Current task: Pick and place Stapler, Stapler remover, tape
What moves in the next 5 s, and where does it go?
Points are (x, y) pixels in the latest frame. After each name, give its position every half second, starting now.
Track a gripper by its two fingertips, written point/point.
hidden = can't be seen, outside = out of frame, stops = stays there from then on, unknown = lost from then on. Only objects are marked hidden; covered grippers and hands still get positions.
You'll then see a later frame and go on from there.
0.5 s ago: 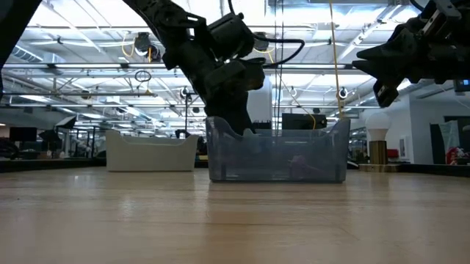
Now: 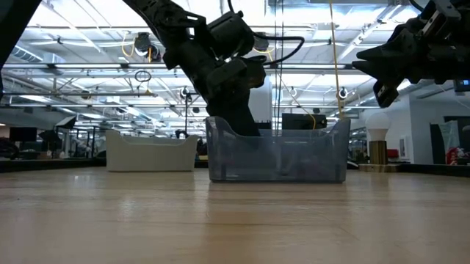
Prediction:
robot's left gripper: (259, 144)/(260, 141) (226, 81)/(227, 75) (172, 6)/outside outside (113, 8)/outside (96, 34)/(89, 27) (104, 58)/(98, 52) (102, 61)/(94, 56) (111, 60)/(105, 55) (119, 72)/(116, 68) (119, 72)/(115, 68)
robot's right gripper: (356, 66)/(353, 72) (356, 65)/(353, 72) (356, 66)/(353, 72) (356, 65)/(353, 71) (356, 65)/(353, 71) (356, 65)/(353, 71) (354, 72)/(351, 77) (364, 72)/(360, 77) (364, 73)/(360, 78) (358, 78)/(355, 82) (358, 78)/(355, 82)

